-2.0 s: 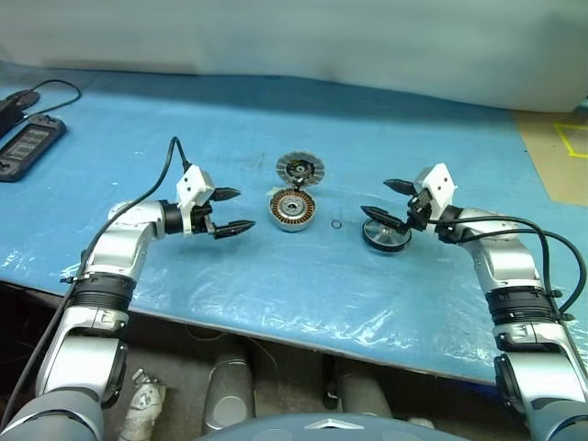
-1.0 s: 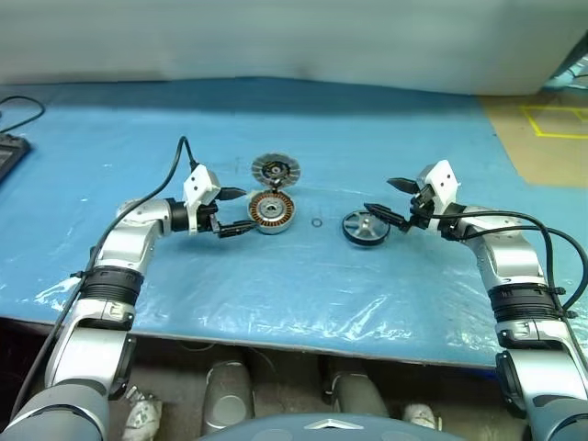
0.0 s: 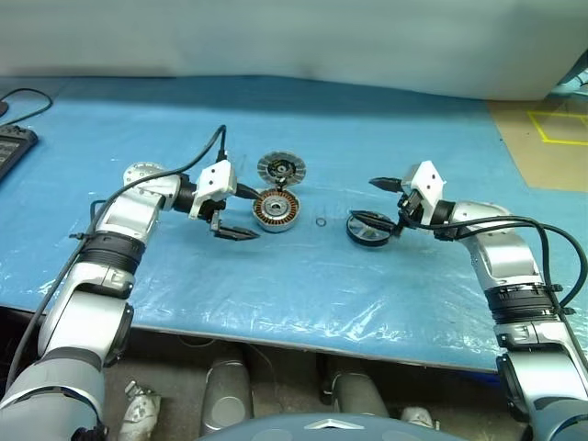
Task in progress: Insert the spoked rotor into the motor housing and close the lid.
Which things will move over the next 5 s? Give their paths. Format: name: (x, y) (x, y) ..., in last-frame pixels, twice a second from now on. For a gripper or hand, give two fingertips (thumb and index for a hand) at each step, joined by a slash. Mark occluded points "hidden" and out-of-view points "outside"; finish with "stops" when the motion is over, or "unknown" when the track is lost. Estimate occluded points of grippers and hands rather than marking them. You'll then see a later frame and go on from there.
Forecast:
motor housing with attached lid: (278, 193) (281, 193) (285, 193) (290, 194) (288, 195) (300, 218) (302, 226) (304, 225) stops
left gripper: (260, 236)/(262, 197) (258, 237)/(274, 201) (261, 237)/(283, 201) (268, 232)/(291, 198) (269, 232)/(294, 200) (273, 251)/(298, 217) (273, 262)/(301, 222) (274, 263)/(303, 221) (274, 253)/(303, 215) (278, 246)/(302, 214) (278, 245)/(303, 214)

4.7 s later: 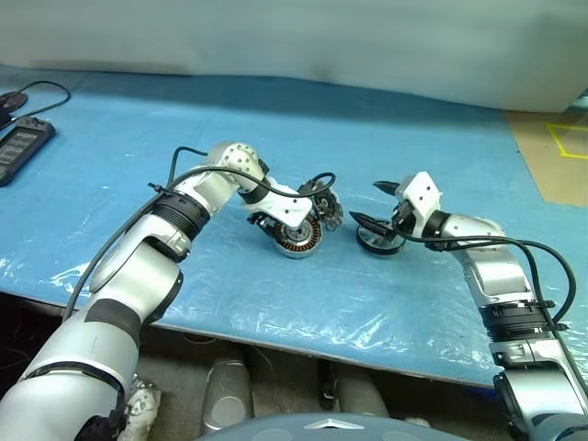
left gripper: (285, 244)/(304, 217) (274, 246)/(302, 211) (274, 259)/(304, 218) (277, 256)/(301, 223) (279, 254)/(300, 227) (289, 264)/(304, 239) (299, 265)/(310, 243) (295, 257)/(305, 234) (288, 258)/(297, 236) (293, 269)/(299, 240) (287, 273)/(295, 237)
right gripper: (349, 212)/(372, 184) (350, 216)/(374, 188) (350, 216)/(374, 188) (351, 216)/(375, 189) (351, 216)/(376, 189) (350, 215)/(375, 189) (349, 214)/(374, 188) (348, 216)/(373, 189) (343, 214)/(368, 187) (342, 213)/(366, 186) (339, 219)/(363, 192)

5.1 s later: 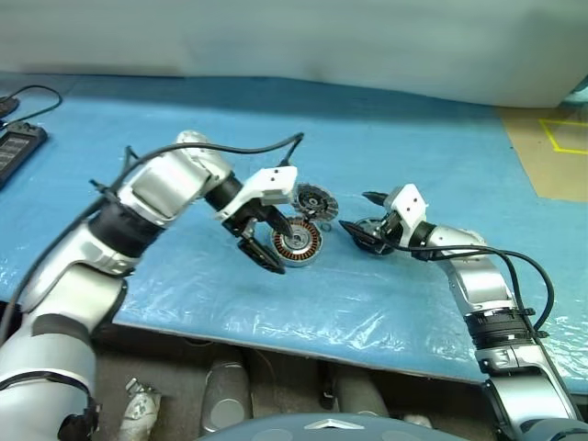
motor housing with attached lid: (304, 227) (304, 227) (304, 227) (275, 204) (257, 224) stops
left gripper: (285, 273)/(294, 236) (279, 244)/(283, 208) (268, 239)/(269, 203) (261, 241)/(262, 206) (249, 243)/(253, 210) (237, 232)/(242, 196) (234, 240)/(248, 206) (238, 259)/(263, 224) (229, 280)/(262, 239) (236, 280)/(267, 239) (231, 276)/(262, 236)
right gripper: (338, 220)/(362, 194) (329, 235)/(347, 205) (331, 234)/(349, 204) (334, 234)/(352, 204) (333, 231)/(352, 202) (333, 230)/(352, 200) (332, 227)/(352, 198) (335, 225)/(354, 195) (343, 224)/(361, 194) (348, 227)/(364, 195) (348, 226)/(364, 193)
human hand: outside (581, 259)/(558, 239) (327, 262)/(266, 232) (292, 239)/(244, 213) (269, 266)/(220, 255) (266, 266)/(216, 255) outside outside outside outside outside

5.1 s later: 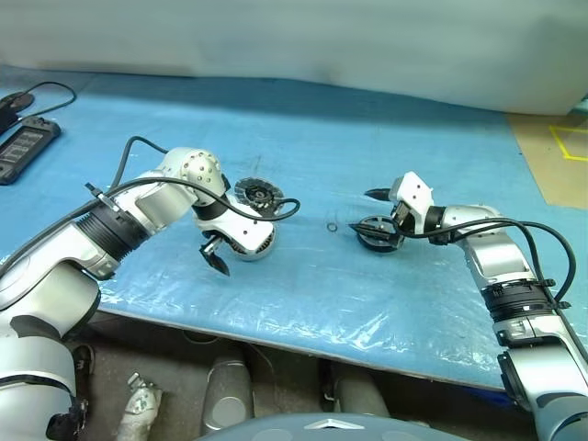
motor housing with attached lid: (254, 220) (253, 219) (252, 218) (253, 219) (252, 219) (252, 219) (252, 219) (250, 219) (256, 218) (267, 216) (267, 214)
left gripper: (230, 276)/(260, 235) (230, 275)/(261, 236) (231, 271)/(258, 234) (233, 267)/(257, 232) (231, 262)/(256, 227) (230, 256)/(256, 222) (224, 260)/(252, 225) (227, 258)/(252, 229) (241, 254)/(260, 230) (258, 251)/(273, 230) (265, 246)/(278, 226)
right gripper: (348, 225)/(364, 193) (347, 223)/(363, 190) (346, 225)/(360, 192) (343, 228)/(356, 195) (343, 228)/(356, 195) (343, 228)/(356, 195) (343, 228)/(355, 196) (343, 228)/(355, 196) (340, 227)/(353, 196) (335, 226)/(352, 195) (338, 224)/(357, 195)

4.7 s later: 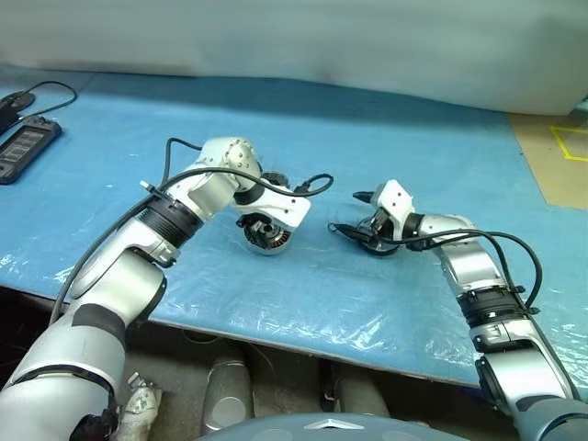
left gripper: (266, 248)/(279, 228) (264, 245)/(278, 224) (259, 246)/(275, 226) (265, 249)/(275, 231) (266, 247)/(275, 229) (266, 243)/(275, 227) (263, 243)/(274, 227) (254, 243)/(274, 222) (251, 245)/(274, 221) (252, 249)/(275, 225) (255, 249)/(277, 227)
right gripper: (334, 225)/(352, 195) (341, 224)/(361, 195) (349, 230)/(364, 199) (349, 233)/(361, 201) (349, 235)/(360, 202) (349, 236)/(359, 203) (350, 235)/(359, 202) stops

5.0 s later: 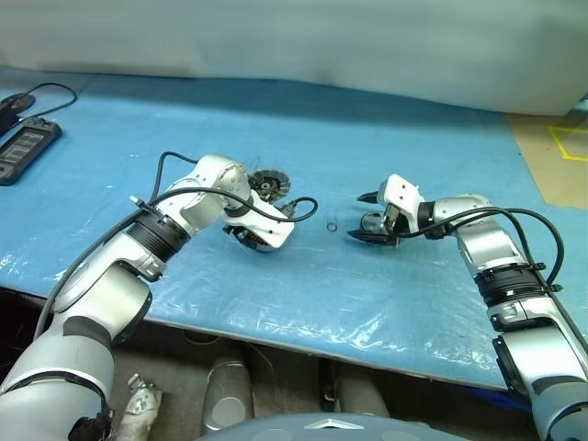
motor housing with attached lid: (266, 211) (279, 216) (291, 220) (302, 225) (308, 234) (308, 237) (309, 237) (308, 237) (307, 237) stops
left gripper: (255, 249)/(277, 227) (266, 254)/(287, 231) (277, 258)/(298, 234) (288, 265)/(309, 239) (297, 276)/(320, 247) (304, 251)/(318, 216) (293, 208)/(287, 173) (283, 222)/(273, 189) (280, 244)/(272, 211) (285, 253)/(276, 219) (287, 257)/(277, 224)
right gripper: (346, 232)/(356, 198) (347, 232)/(360, 200) (348, 232)/(364, 201) (350, 232)/(367, 202) (348, 232)/(365, 201) (339, 232)/(356, 201) (334, 228)/(349, 195) (333, 230)/(344, 197) (332, 235)/(340, 201) (330, 238)/(337, 203) (329, 240)/(333, 212)

